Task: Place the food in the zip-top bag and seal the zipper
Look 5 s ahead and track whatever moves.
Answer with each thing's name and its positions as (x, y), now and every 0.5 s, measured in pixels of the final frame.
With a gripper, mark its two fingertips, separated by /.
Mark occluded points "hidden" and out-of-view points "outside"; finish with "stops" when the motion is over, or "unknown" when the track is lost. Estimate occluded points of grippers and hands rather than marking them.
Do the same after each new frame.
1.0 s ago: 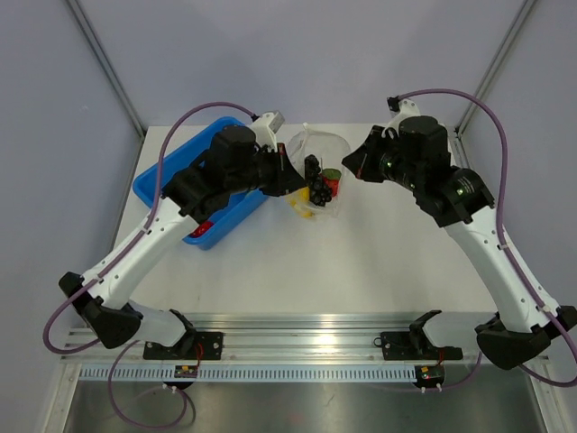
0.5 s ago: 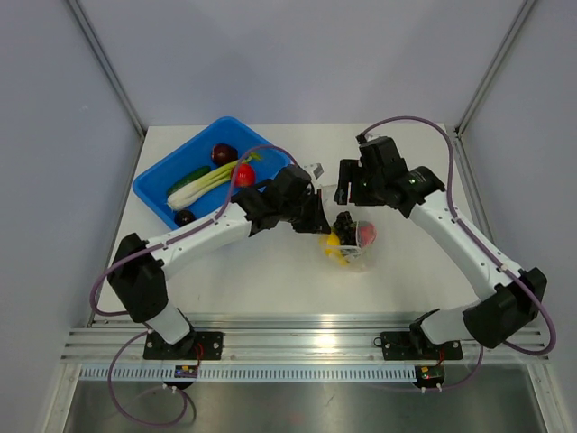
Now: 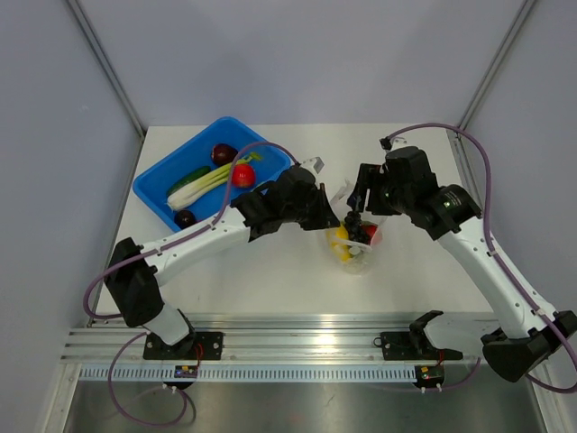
clear zip-top bag with food: (353, 232) (355, 233) (355, 236) (354, 235) (339, 236) (332, 243) (332, 243) (332, 245) stops
robot's left gripper: (339, 223)/(339, 223) (341, 225)/(341, 225) (340, 225)/(340, 225) (290, 204)/(311, 210) (299, 205)/(310, 223) (312, 205)/(317, 225) (320, 214)/(320, 223) (322, 221)/(322, 221) stops
robot's right gripper: (350, 201)/(372, 202) (342, 199)/(364, 204) (337, 199)/(342, 201) (331, 198)/(331, 198) (322, 223)/(322, 223) (324, 232)/(324, 232) (324, 232)/(324, 232) (326, 233)/(327, 232) (329, 214)/(337, 208) (316, 213)/(323, 204) (316, 214)/(317, 212)

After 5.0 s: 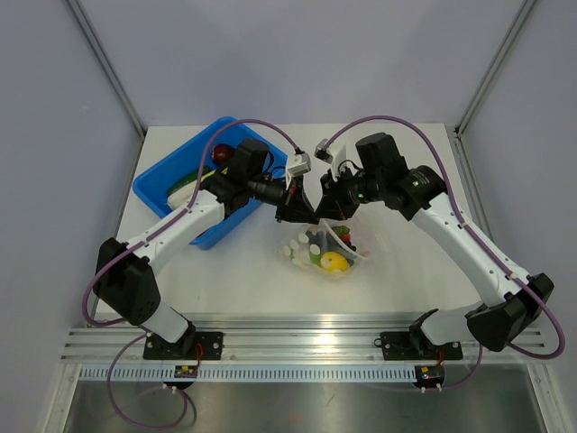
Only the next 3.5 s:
clear zip-top bag with food: (330, 248) (327, 247) (309, 231) (295, 216) (295, 214) (322, 211) (388, 213) (390, 240)
robot's left gripper: (320, 221)/(320, 221) (314, 216)/(314, 216) (295, 190)/(295, 190) (273, 167)/(273, 167) (270, 165)/(270, 165) (307, 158)/(307, 158) (328, 114)/(336, 119) (287, 120)/(308, 128)
robot's right gripper: (316, 213)/(317, 212) (318, 214)/(318, 214) (326, 218)/(326, 218) (337, 232)/(337, 232) (343, 238)/(343, 238) (385, 206)/(385, 206) (396, 192)/(410, 190) (377, 201)/(412, 201)

